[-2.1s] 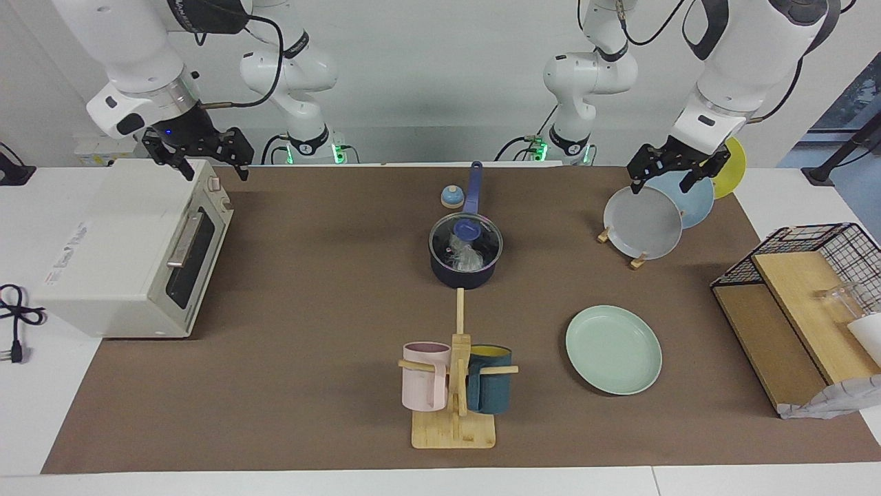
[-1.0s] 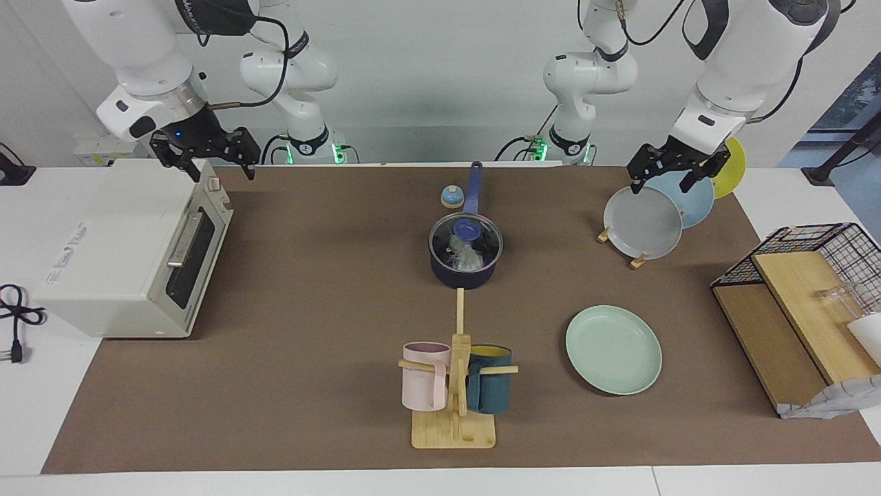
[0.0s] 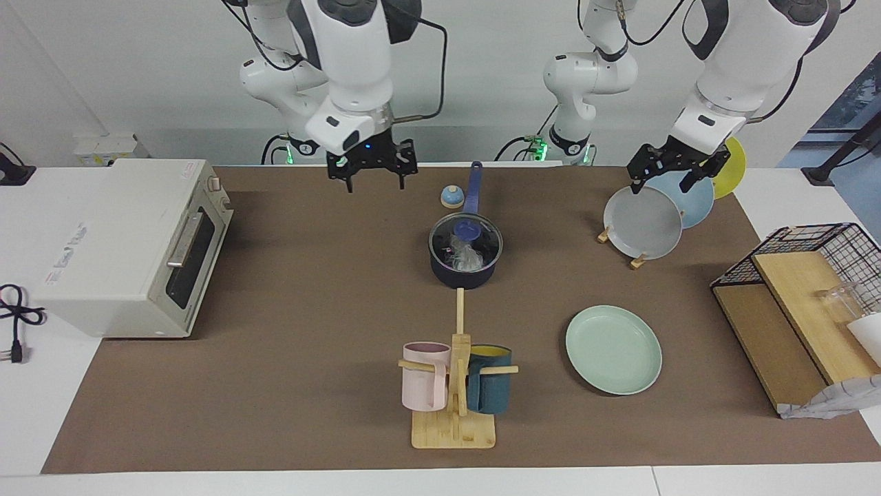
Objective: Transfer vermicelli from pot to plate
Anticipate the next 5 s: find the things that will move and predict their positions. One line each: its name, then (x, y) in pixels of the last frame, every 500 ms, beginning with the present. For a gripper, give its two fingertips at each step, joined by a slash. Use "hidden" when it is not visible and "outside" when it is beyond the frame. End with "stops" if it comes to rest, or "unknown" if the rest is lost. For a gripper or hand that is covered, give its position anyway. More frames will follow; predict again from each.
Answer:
glass lid with blue knob: (465, 242) (465, 242) (465, 242) (465, 242) (465, 242) (465, 242) (463, 244) (420, 255) (344, 280) (290, 285) (271, 285)
robot's left gripper: (638, 190)/(683, 188) (638, 190)/(683, 188) (638, 190)/(683, 188) (638, 190)/(683, 188) (638, 190)/(683, 188) (638, 190)/(683, 188) (638, 190)/(683, 188) (638, 190)/(683, 188) (622, 189)/(668, 188) (530, 191)/(573, 193) (456, 218)/(494, 218)
robot's right gripper: (351, 189)/(398, 187) (442, 220)/(483, 218) (455, 246)/(493, 243) (455, 238)/(491, 235) (453, 237)/(483, 235) (454, 237)/(479, 235) (451, 235)/(477, 234) (406, 248)/(434, 244) (325, 274)/(355, 267) (267, 285)/(294, 276) (256, 282)/(282, 272)

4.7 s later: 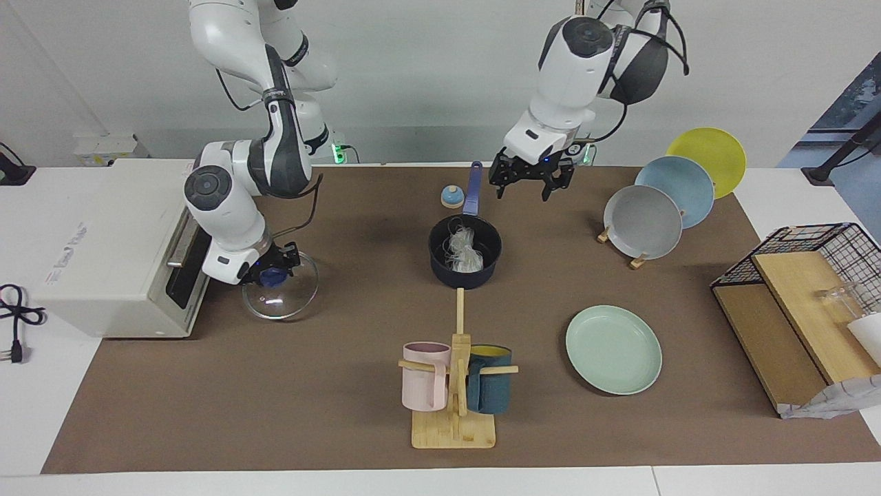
white vermicelli bundle: (465, 252) (465, 252) (465, 252) (465, 252) (466, 253) (481, 245) (557, 242) (618, 288) (626, 332) (620, 351) (617, 353)
robot's left gripper: (500, 198)/(541, 200) (446, 228)/(484, 228) (439, 242)/(475, 241) (441, 250)/(476, 250) (455, 257)/(468, 257) (474, 239)/(484, 239) (557, 225)/(567, 224) (631, 276)/(641, 275) (623, 326)/(632, 325) (617, 343)/(626, 342) (617, 324)/(655, 323)
robot's right gripper: (263, 284)/(290, 275) (249, 285)/(276, 275) (244, 284)/(276, 272) (223, 272)/(264, 257) (186, 215)/(236, 201) (176, 190)/(229, 178) (176, 189)/(229, 178) (180, 190)/(233, 179) (182, 189)/(235, 178) (183, 182)/(235, 173) (184, 179)/(236, 171)

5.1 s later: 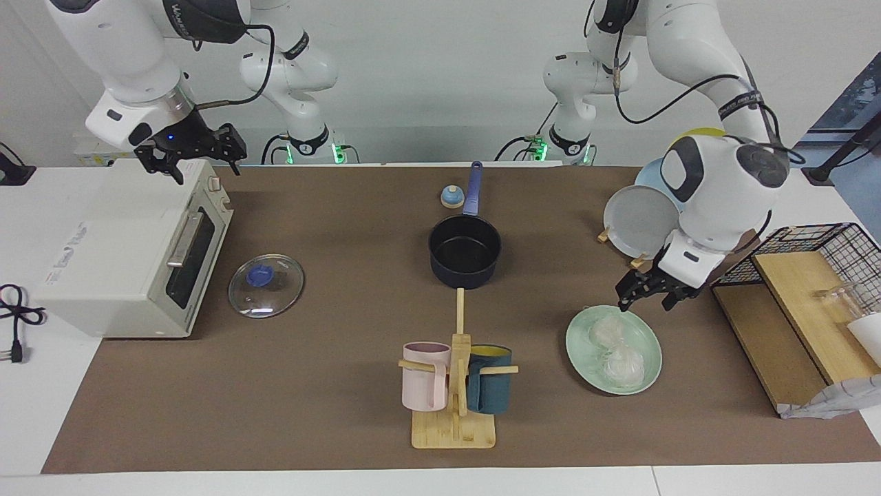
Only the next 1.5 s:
robot's left gripper: (626, 309)/(667, 308) (655, 219)/(699, 217) (650, 187)/(693, 184) (656, 172)/(701, 170)

